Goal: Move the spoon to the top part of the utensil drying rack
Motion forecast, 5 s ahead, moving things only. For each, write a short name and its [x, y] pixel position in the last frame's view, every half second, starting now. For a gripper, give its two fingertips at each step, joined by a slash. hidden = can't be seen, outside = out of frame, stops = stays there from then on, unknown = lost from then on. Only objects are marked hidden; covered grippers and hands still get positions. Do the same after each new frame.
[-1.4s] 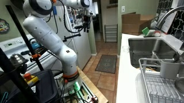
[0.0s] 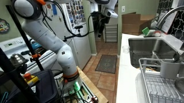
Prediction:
gripper: [99, 37]/[100, 34] [99, 37]/[100, 34] [99, 37]/[100, 34] [104, 41]/[106, 38] [123, 50]/[128, 44] [142, 47]/[149, 40] [147, 49]/[157, 42] [169, 52]/[183, 44] [172, 56]/outside [172, 57]/outside [176, 57]/[181, 54]

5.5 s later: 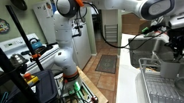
metal spoon: [174, 62] [175, 61] [177, 60] [178, 52] [180, 46] hidden hidden hidden hidden hidden hidden
metal fork: [175, 64] [175, 63] [175, 63] [171, 63] [168, 63] stops
gripper: [177, 57]/[180, 55] [178, 55]/[179, 55] [181, 53]/[182, 52] [182, 42]/[183, 41] outside outside outside outside outside outside [180, 44]/outside

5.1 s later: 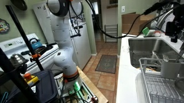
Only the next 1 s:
gripper: [175, 42]/outside [161, 39]/[176, 33] [170, 39]/[175, 33]

